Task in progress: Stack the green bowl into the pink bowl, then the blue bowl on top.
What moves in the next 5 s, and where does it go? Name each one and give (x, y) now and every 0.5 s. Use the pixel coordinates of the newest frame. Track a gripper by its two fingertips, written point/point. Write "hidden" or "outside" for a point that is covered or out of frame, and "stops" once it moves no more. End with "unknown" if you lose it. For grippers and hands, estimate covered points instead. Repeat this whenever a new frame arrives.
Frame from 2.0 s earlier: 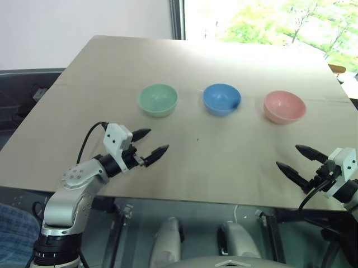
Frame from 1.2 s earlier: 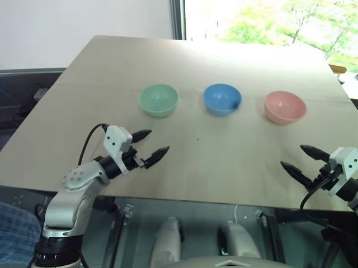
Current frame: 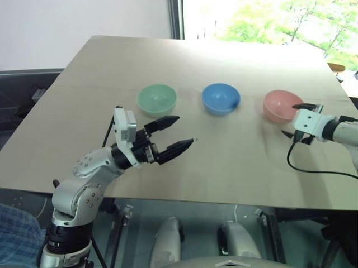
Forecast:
pink bowl: (285, 107) (285, 106) (276, 107) (233, 124) (212, 141) stops
green bowl: (158, 100) (158, 100) (158, 100) (158, 100) (158, 100) (158, 100) (158, 100) (158, 100) (158, 100) (165, 96) (193, 81)
left gripper: (180, 117)/(194, 140) (181, 118)/(195, 141) (182, 118)/(196, 141) (184, 116)/(198, 141) (186, 118)/(199, 142) (185, 117)/(198, 142) (162, 112)/(178, 130) (160, 109)/(177, 127) (159, 106)/(176, 124) (169, 107)/(180, 118) (195, 97)/(203, 104)
right gripper: (292, 107)/(281, 131) (285, 115)/(278, 128) (272, 123)/(269, 128) (233, 143)/(232, 150) (214, 155)/(217, 166) (230, 133)/(229, 164) (290, 119)/(273, 139) (287, 118)/(271, 141) (284, 117)/(269, 143) (282, 116)/(267, 143) (280, 116)/(265, 143)

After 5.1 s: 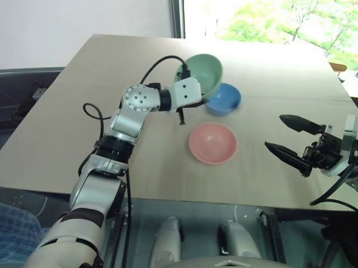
green bowl: (199, 78) (209, 114) (213, 141) stops
blue bowl: (221, 99) (221, 99) (221, 99) (221, 99) (221, 99) (221, 99) (222, 98) (224, 94) (220, 111) (216, 127) (213, 137)
left gripper: (200, 95)/(208, 101) (209, 123)/(208, 138) (212, 134)/(205, 159) (190, 102)/(197, 128) (158, 96)/(176, 113) (149, 99)/(169, 114) (149, 101)/(170, 117) (154, 102)/(174, 118) (162, 100)/(179, 119) (171, 99)/(184, 120) (173, 107)/(184, 129)
right gripper: (279, 116)/(265, 143) (279, 117)/(265, 143) (280, 118)/(265, 144) (276, 113)/(262, 137) (256, 101)/(247, 126) (230, 99)/(231, 122) (227, 102)/(230, 115) (227, 106)/(229, 113) (227, 111)/(232, 127) (228, 117)/(235, 140) (250, 112)/(251, 138)

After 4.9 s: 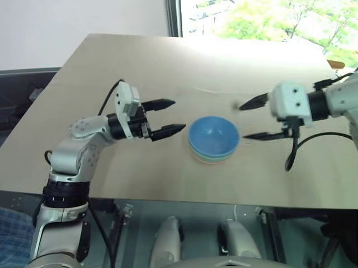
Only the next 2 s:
left gripper: (176, 102)/(186, 125) (164, 124)/(173, 146) (152, 132)/(162, 154) (150, 136)/(161, 158) (152, 128)/(163, 151)
right gripper: (239, 109)/(243, 137) (295, 124)/(285, 142) (317, 151)/(307, 169) (314, 151)/(305, 171) (310, 147)/(304, 169)

